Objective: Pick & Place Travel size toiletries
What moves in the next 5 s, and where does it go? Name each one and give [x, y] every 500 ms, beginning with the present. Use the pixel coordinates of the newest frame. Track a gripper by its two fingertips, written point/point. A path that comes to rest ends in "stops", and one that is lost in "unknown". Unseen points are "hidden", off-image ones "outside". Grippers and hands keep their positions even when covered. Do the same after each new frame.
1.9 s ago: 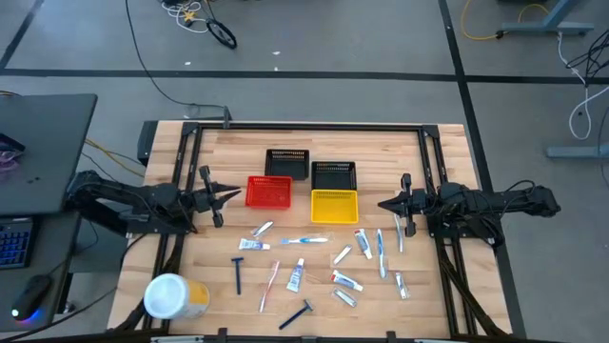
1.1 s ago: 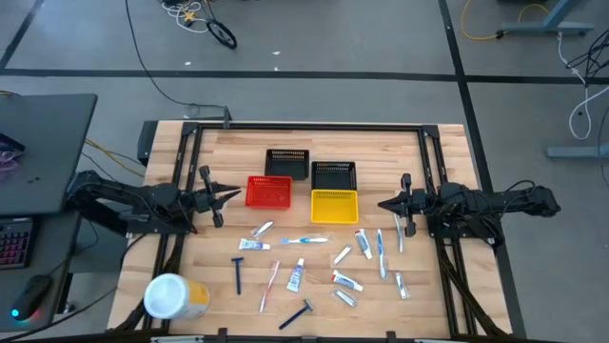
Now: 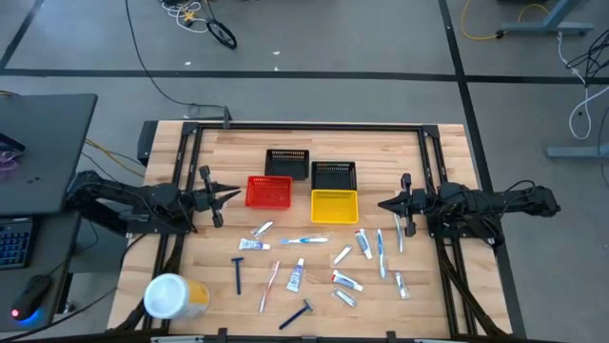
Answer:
white and blue toothpaste tube: [254, 245] [254, 245] [254, 245] [254, 245] [254, 245] [254, 245] [254, 245] [254, 245] [258, 244] [268, 227] [275, 203]
robot's left gripper: [240, 188]/[241, 191] [240, 200]/[240, 203] [234, 196]/[234, 199] [246, 204]/[246, 209] [259, 202]/[259, 213] [266, 215]/[265, 227] [265, 235]/[263, 247] [264, 241]/[261, 253] [264, 241]/[262, 249] [281, 228]/[281, 234] [280, 188]/[281, 194]
robot's right gripper: [378, 205]/[378, 205] [379, 203]/[379, 203] [392, 198]/[392, 198] [391, 164]/[391, 163] [377, 169]/[378, 168] [343, 164]/[343, 163] [336, 170]/[338, 167] [335, 179]/[337, 174] stops

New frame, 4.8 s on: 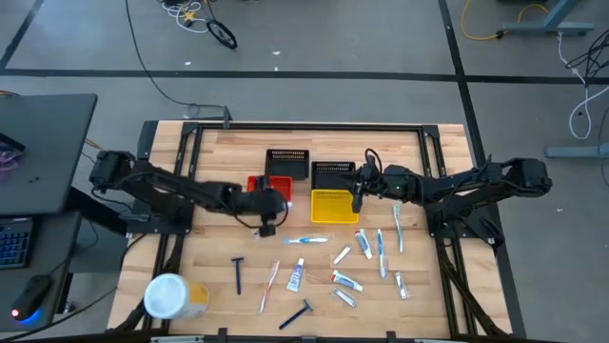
wrapped blue and white toothbrush: [305, 240] [305, 240] [305, 240] [305, 240] [305, 240] [305, 240] [305, 239] [308, 232] [311, 225] [313, 220] [315, 217]
robot's left gripper: [284, 202]/[285, 208] [274, 188]/[275, 194] [273, 181]/[276, 191] [290, 204]/[290, 215] [287, 232]/[284, 242] [286, 233]/[284, 243] [287, 236]/[286, 240] [295, 229]/[294, 234] [306, 219]/[306, 224] stops
robot's right gripper: [336, 181]/[338, 176] [336, 181]/[338, 176] [334, 186]/[336, 181] [334, 193]/[334, 188] [334, 193]/[334, 188] [334, 200]/[334, 194] [330, 213]/[329, 207] [317, 223]/[316, 217] [319, 223]/[318, 217] [323, 222]/[323, 216] [324, 218]/[324, 215]

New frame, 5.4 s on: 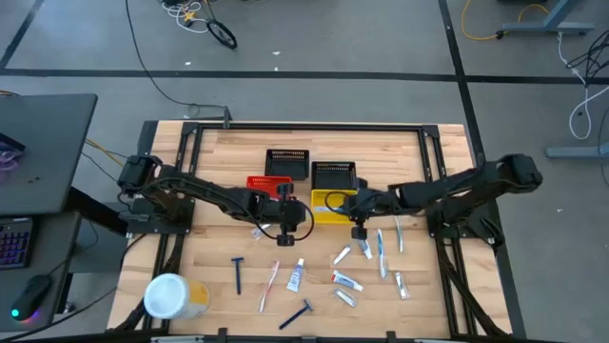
small wrapped white tube: [262, 230] [262, 230] [262, 230] [262, 230] [262, 230] hidden hidden [264, 229] hidden hidden [285, 159]
robot's left gripper: [303, 209]/[303, 220] [300, 206]/[301, 216] [295, 208]/[296, 216] [293, 221]/[294, 228] [290, 232]/[290, 239] [269, 221]/[273, 230] [262, 220]/[268, 230] [264, 224]/[269, 231] [281, 230]/[283, 233] [291, 184]/[292, 188] [284, 157]/[286, 161]
robot's right gripper: [339, 211]/[339, 208] [350, 210]/[351, 207] [341, 206]/[341, 200] [315, 222]/[314, 216] [315, 239]/[314, 232] [304, 241]/[303, 235] [303, 241]/[302, 235] [303, 241]/[301, 235] [302, 241]/[301, 234] [311, 242]/[310, 236] [306, 230]/[305, 223]

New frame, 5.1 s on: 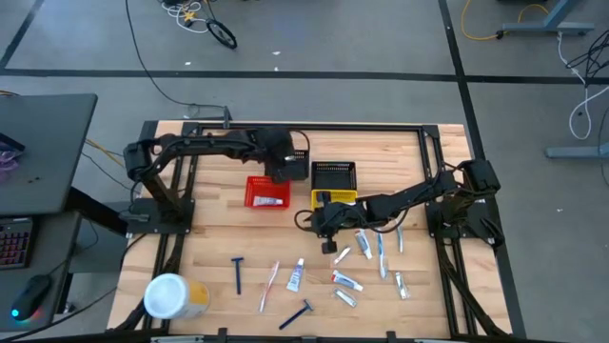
robot's left gripper: [284, 156]/[285, 161] [286, 156]/[287, 162] [286, 154]/[290, 163] [269, 159]/[272, 167] [257, 195]/[259, 200] [257, 210]/[259, 217] [254, 234]/[258, 239] [241, 264]/[246, 268] [237, 269]/[243, 272] [235, 271]/[242, 273] [239, 268]/[245, 270]
robot's right gripper: [305, 227]/[304, 221] [302, 225]/[302, 218] [303, 225]/[302, 218] [303, 226]/[302, 219] [300, 225]/[299, 217] [305, 254]/[300, 243] [301, 257]/[298, 245] [303, 263]/[300, 251] [303, 262]/[299, 251] [300, 257]/[296, 246] [300, 256]/[296, 245]

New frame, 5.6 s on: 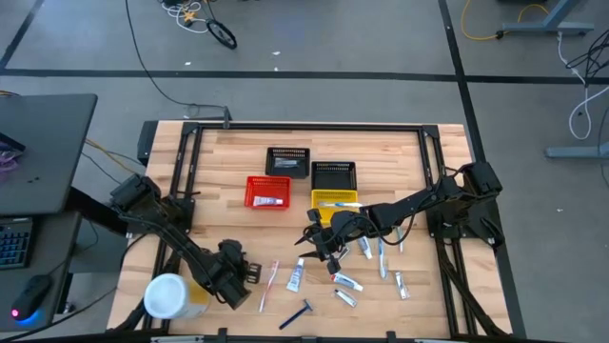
dark blue razor: [239, 269] [237, 265] [243, 255] [259, 224] [297, 196] [308, 191] [308, 193] [308, 192] stops
robot's left gripper: [239, 266]/[244, 268] [236, 260]/[241, 261] [244, 254]/[247, 255] [265, 218]/[267, 220] [304, 194]/[306, 197] [313, 186]/[314, 189] [313, 191]/[314, 194] [312, 190]/[314, 193] [312, 189]/[314, 192] [311, 189]/[313, 193] [302, 183]/[306, 190]
robot's right gripper: [300, 256]/[296, 245] [300, 256]/[296, 245] [299, 256]/[296, 245] [312, 229]/[310, 217] [324, 210]/[322, 198] [308, 208]/[306, 196] [305, 203]/[304, 192] [299, 208]/[297, 197] [298, 206]/[297, 202] [298, 205]/[297, 203] [303, 189]/[303, 187]

